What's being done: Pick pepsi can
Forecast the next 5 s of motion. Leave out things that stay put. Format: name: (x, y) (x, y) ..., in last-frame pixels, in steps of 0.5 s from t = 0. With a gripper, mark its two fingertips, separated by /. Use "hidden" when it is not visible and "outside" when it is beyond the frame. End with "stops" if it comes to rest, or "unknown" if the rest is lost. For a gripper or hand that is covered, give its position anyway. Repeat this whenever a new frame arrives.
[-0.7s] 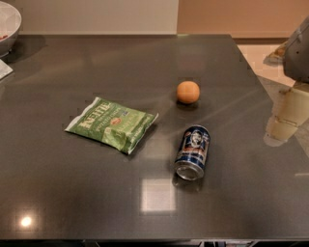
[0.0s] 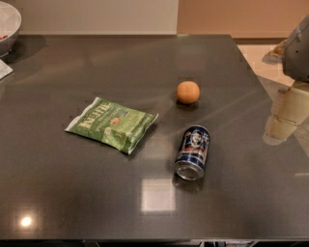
blue pepsi can: (193, 153) (193, 153) (193, 153) (193, 153) (193, 153) (193, 153) (193, 153) (193, 153) (192, 153) (192, 152) (193, 144)
robot gripper: (263, 59)/(270, 143) (241, 57)/(261, 141) (212, 59)/(247, 141) (183, 75)/(235, 144) (166, 93)/(230, 147) (157, 109)/(231, 149) (155, 120)/(231, 152) (154, 130)/(232, 155) (164, 140)/(221, 156) (175, 147)/(211, 155) (177, 138)/(211, 148)

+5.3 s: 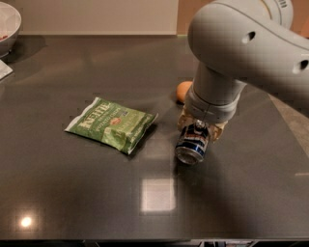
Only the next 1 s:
blue pepsi can: (195, 137) (193, 123) (192, 110)
robot gripper: (179, 130)/(212, 142) (178, 115)/(210, 128) (177, 100)/(208, 114)

